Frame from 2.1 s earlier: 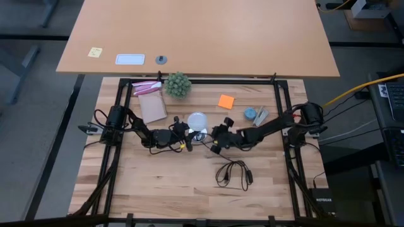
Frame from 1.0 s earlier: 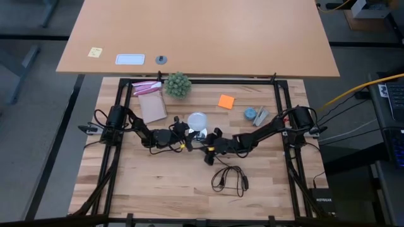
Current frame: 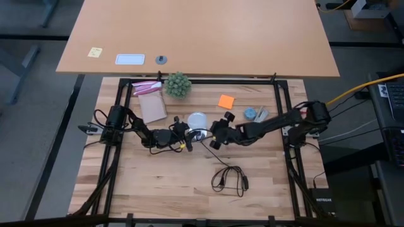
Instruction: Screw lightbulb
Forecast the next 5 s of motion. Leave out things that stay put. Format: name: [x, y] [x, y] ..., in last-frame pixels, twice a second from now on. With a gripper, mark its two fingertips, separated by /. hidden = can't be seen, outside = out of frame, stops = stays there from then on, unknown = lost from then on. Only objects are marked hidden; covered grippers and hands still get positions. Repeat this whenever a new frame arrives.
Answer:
black power cord: [229, 177] [228, 177] [225, 179] [220, 183] [218, 184] [218, 184] [218, 185] [216, 187] [214, 186] [214, 186] [208, 187]
robot's right gripper: [210, 129]/[213, 123] [205, 131]/[208, 126] [205, 145]/[206, 140] [198, 159]/[198, 153] [202, 138]/[205, 132] [203, 129]/[206, 124] [203, 137]/[205, 131] [200, 148]/[203, 143] [205, 134]/[207, 130] [205, 128]/[207, 125] [205, 139]/[206, 135]

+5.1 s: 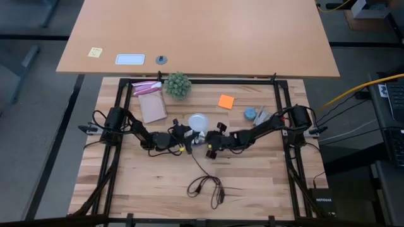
white light bulb: [198, 124] [198, 124] [208, 122] [213, 122] [213, 121] [212, 120] [212, 122] [213, 125] [214, 126] stops
chrome lamp base: [198, 136] [197, 136] [203, 134] [205, 134] [207, 134] [210, 133] [211, 134] stops
robot's left gripper: [197, 127]/[200, 132] [197, 127]/[200, 132] [205, 127]/[208, 132] [210, 127]/[213, 132] [210, 124]/[213, 129] [212, 121]/[215, 125] [212, 125]/[215, 130] [212, 129]/[215, 134] stops
robot's right gripper: [205, 142]/[206, 138] [206, 143]/[207, 139] [218, 132]/[219, 128] [227, 121]/[228, 117] [230, 120]/[232, 116] [243, 115]/[245, 111] [239, 116]/[241, 113] [226, 123]/[229, 120] [221, 126]/[223, 124] [218, 131]/[220, 129] [219, 137]/[221, 135]

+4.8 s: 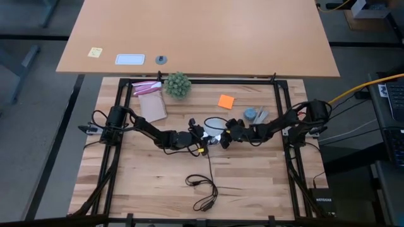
robot's right gripper: [219, 135]/[221, 133] [219, 138]/[221, 136] [218, 139]/[221, 137] [219, 131]/[221, 129] [219, 123]/[221, 120] [221, 125]/[222, 123] [215, 129]/[217, 127] [215, 135]/[216, 132] [216, 144]/[217, 142] [215, 145]/[216, 142] [217, 126]/[219, 124]

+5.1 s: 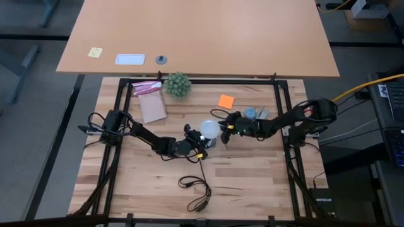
black power cord: [197, 190] [197, 190] [197, 190] [197, 191] [197, 191] [195, 187] [192, 186] [190, 185] [186, 183] [181, 180] [175, 177]
robot's right gripper: [216, 126]/[218, 123] [209, 134]/[210, 131] [210, 137]/[211, 135] [210, 144]/[212, 141] [212, 145]/[214, 143] [213, 149]/[214, 147] [213, 150]/[214, 148] [216, 131]/[218, 128] [210, 131]/[211, 129] [210, 141]/[211, 139] [210, 150]/[211, 147]

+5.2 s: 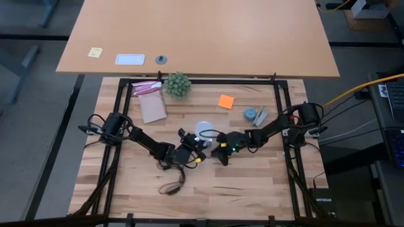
white light bulb: [205, 132] [205, 130] [208, 123] [215, 116] [219, 119] [219, 122] [218, 123] [217, 122] [216, 122] [214, 122] [212, 122]
chrome lamp base: [203, 143] [204, 142] [206, 137] [213, 131] [218, 132] [217, 133] [216, 134] [215, 134] stops
black power cord: [173, 175] [166, 170] [166, 166] [169, 157] [170, 152] [169, 152] [168, 150] [167, 148] [166, 146] [166, 140] [166, 133]
robot's left gripper: [202, 132]/[206, 136] [201, 132]/[206, 136] [204, 125]/[208, 129] [214, 120]/[218, 124] [218, 124]/[221, 128] [218, 127]/[221, 132] [216, 125]/[219, 130] [214, 124]/[218, 129] [212, 124]/[216, 128] stops
robot's right gripper: [210, 154]/[211, 152] [208, 149]/[209, 146] [220, 125]/[221, 122] [225, 115]/[227, 113] [226, 120]/[227, 117] [221, 126]/[222, 124] [220, 133]/[221, 131] [220, 133]/[221, 131] [219, 135]/[221, 133] [218, 138]/[220, 136] [216, 148]/[217, 146]

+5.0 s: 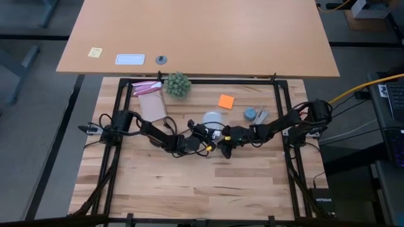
black power cord: [166, 133] [166, 133] [166, 133] [165, 132] [165, 132] [165, 132] [165, 132] [165, 132] [166, 131] [167, 129] [169, 124]
robot's right gripper: [216, 148]/[217, 146] [219, 136]/[220, 134] [220, 136]/[221, 133] [221, 126]/[223, 124] [223, 127]/[224, 124] [218, 128]/[220, 126] [216, 133]/[217, 131] [217, 138]/[218, 137] [215, 143]/[217, 141] [215, 144]/[217, 142] [216, 154]/[217, 153]

